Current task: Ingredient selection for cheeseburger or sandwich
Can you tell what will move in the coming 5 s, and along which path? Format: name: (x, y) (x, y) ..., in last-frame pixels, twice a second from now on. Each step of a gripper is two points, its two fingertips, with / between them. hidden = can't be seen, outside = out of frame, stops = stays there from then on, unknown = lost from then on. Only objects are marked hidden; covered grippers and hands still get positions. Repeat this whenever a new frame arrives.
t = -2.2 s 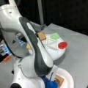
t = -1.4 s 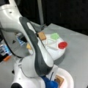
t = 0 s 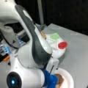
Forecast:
gripper: (51, 82)/(57, 69) (43, 78)/(50, 66) (42, 63)/(50, 53) (41, 49)/(49, 40) (41, 46)/(49, 38) (42, 45)/(49, 37) (41, 47)/(47, 40) (42, 47)/(48, 40) (43, 48)/(48, 41) (43, 49)/(49, 43) (44, 50)/(49, 43)

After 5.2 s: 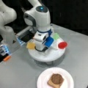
yellow cheese slice: (31, 46) (31, 48) (32, 51) (34, 54) (37, 56) (38, 56) (37, 56) (36, 55) stops
brown bread slice: hidden (37, 38) (35, 39) (33, 42) (31, 45) (31, 46) (31, 45) (32, 44) stops
green lettuce leaf: (55, 36) (52, 35) (50, 35) hidden (40, 37) (39, 37) (40, 37) (42, 36) stops
red tomato slice: (63, 45) (62, 43) (61, 41) (58, 38) (56, 36) (55, 36) (55, 36) hidden (56, 37) stops
gripper: (44, 50)/(49, 44) (46, 51)/(49, 43) (47, 51)/(47, 43) (50, 50)/(46, 44) (51, 50)/(45, 44) (52, 50)/(45, 44) (52, 49)/(45, 44) (56, 44)/(49, 38) (54, 43)/(48, 36) (46, 42)/(46, 35) (40, 44)/(44, 36)

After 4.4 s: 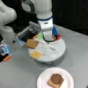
gripper: (48, 43)/(46, 35) (41, 43)/(44, 35) (34, 48)/(40, 40) (28, 54)/(35, 45) (27, 57)/(34, 47) (26, 60)/(33, 50) (29, 61)/(34, 51) (30, 61)/(35, 51) (31, 61)/(36, 51) (32, 60)/(36, 51) (33, 57)/(34, 55)

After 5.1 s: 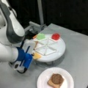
yellow cheese slice: (35, 56) (35, 56) (36, 59) (37, 66) (44, 70) (53, 71) (58, 75) (59, 76) (58, 78) (58, 78) (60, 77)
gripper: (33, 56)/(34, 55) (33, 56)/(34, 55) (34, 57)/(34, 57) (35, 66)/(35, 66) (41, 70)/(41, 70) (50, 70)/(50, 69) (56, 74)/(57, 73) (57, 76)/(57, 75) (56, 77)/(56, 76) (55, 78)/(55, 77) (54, 82)/(56, 72)

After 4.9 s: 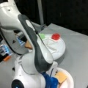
gripper: (54, 82)/(56, 73) (52, 84)/(56, 71) (44, 82)/(49, 69) (37, 75)/(43, 62) (35, 61)/(41, 50) (38, 50)/(44, 41) (41, 48)/(48, 39) (43, 47)/(49, 39) (44, 46)/(50, 38) (44, 47)/(49, 39) (44, 48)/(50, 40)

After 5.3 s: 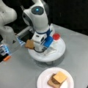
brown bread slice: (31, 44) (31, 45) (31, 45) (31, 46) (32, 49) (35, 53) (37, 56) (39, 56) stops
green lettuce leaf: hidden hidden hidden hidden (36, 40) (33, 43) (30, 47) (30, 48) stops
red tomato slice: (56, 37) (56, 37) (56, 36) (54, 36) (50, 36) (45, 36) (40, 37) (38, 38) stops
gripper: (44, 49)/(50, 41) (44, 50)/(50, 42) (44, 50)/(50, 43) (45, 51)/(49, 43) (46, 51)/(47, 43) (48, 50)/(46, 43) (51, 49)/(44, 44) (51, 49)/(44, 44) (51, 49)/(44, 44) (49, 42)/(43, 36) (48, 40)/(43, 32)

